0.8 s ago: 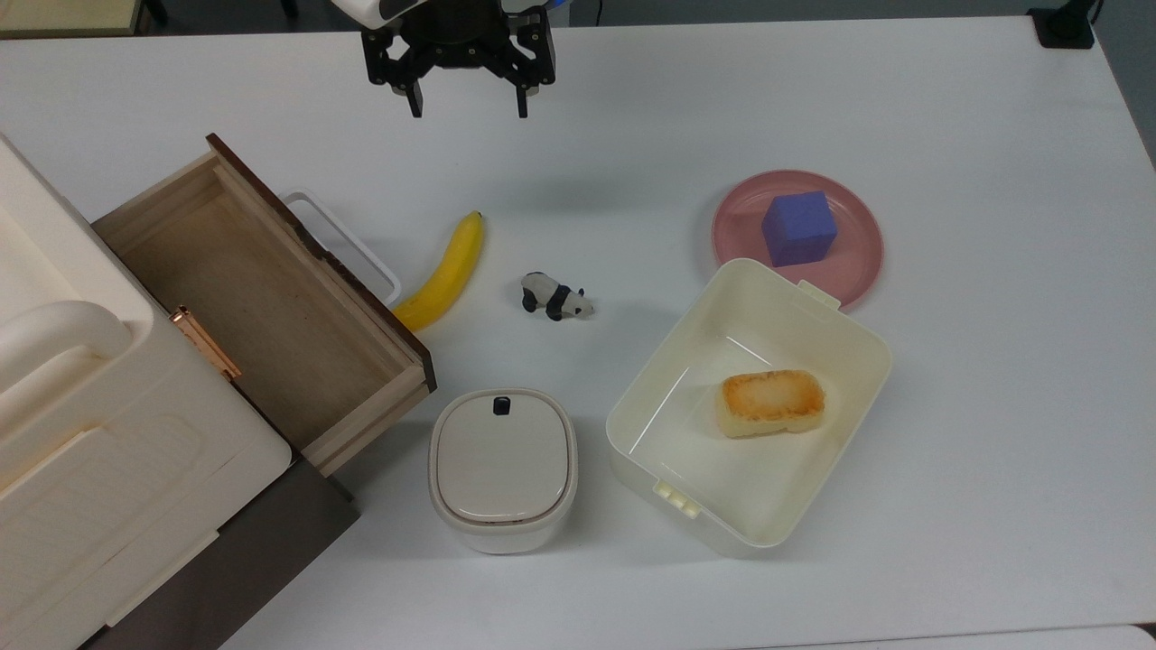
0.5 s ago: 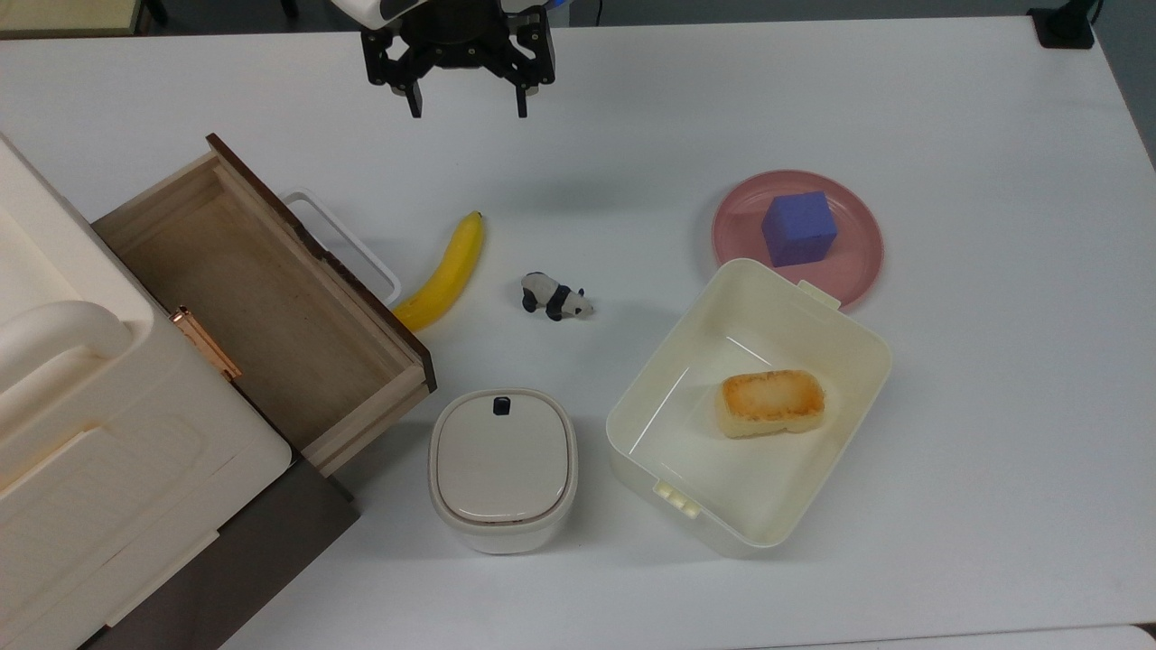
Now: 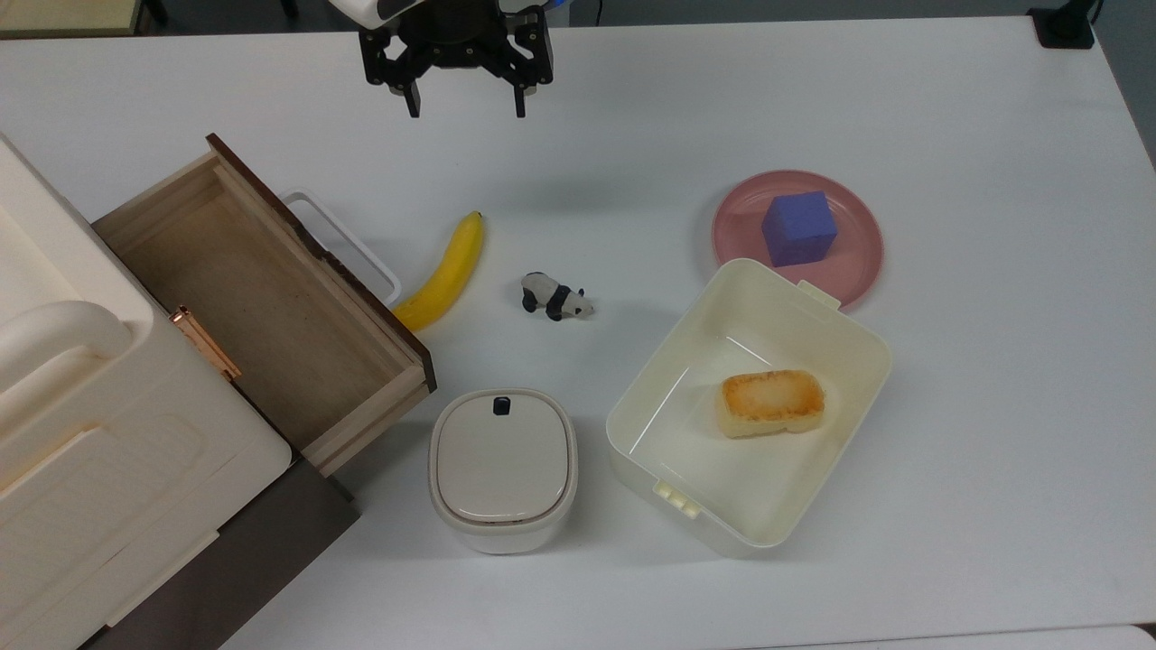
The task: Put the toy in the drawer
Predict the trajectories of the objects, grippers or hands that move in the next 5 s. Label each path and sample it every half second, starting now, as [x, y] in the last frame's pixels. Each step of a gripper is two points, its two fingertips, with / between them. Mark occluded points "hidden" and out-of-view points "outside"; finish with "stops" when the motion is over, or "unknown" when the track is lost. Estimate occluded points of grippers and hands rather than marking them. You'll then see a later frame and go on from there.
toy panda: [555, 298] [555, 298] [555, 298] [555, 298] [555, 298] [555, 298] [555, 298] [555, 298] [555, 298] [547, 298] [538, 281]
gripper: [420, 111]/[516, 111] [421, 108]/[516, 107] [420, 109]/[516, 105] [414, 129]/[496, 86] [451, 146]/[509, 84] [485, 217]/[534, 156] [520, 288]/[562, 232] [549, 304]/[587, 260] [551, 322]/[585, 287] [547, 319]/[568, 297] [534, 306]/[558, 286]

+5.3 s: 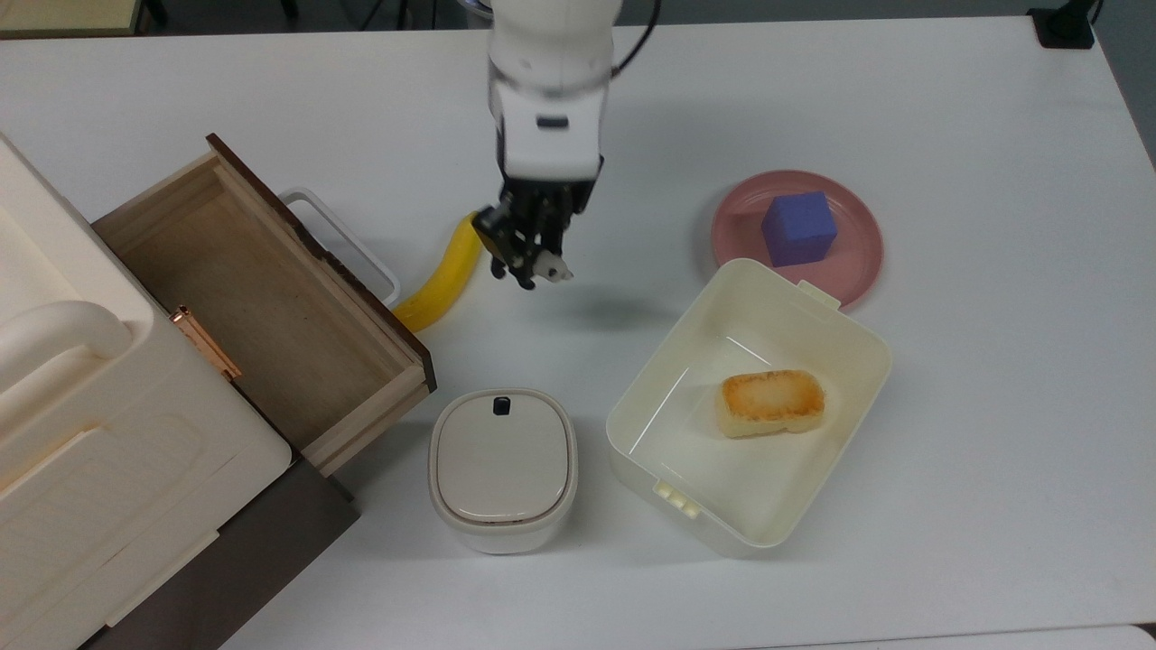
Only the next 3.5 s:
toy panda: [533, 260] [449, 244] [287, 270] [256, 328] stops
gripper: [524, 277]/[550, 257] [437, 249]/[472, 233] [258, 281]/[301, 270] [214, 324]/[277, 309] [196, 261]/[307, 247] [414, 116]/[515, 99] [466, 100]/[562, 89] [436, 115]/[534, 110]

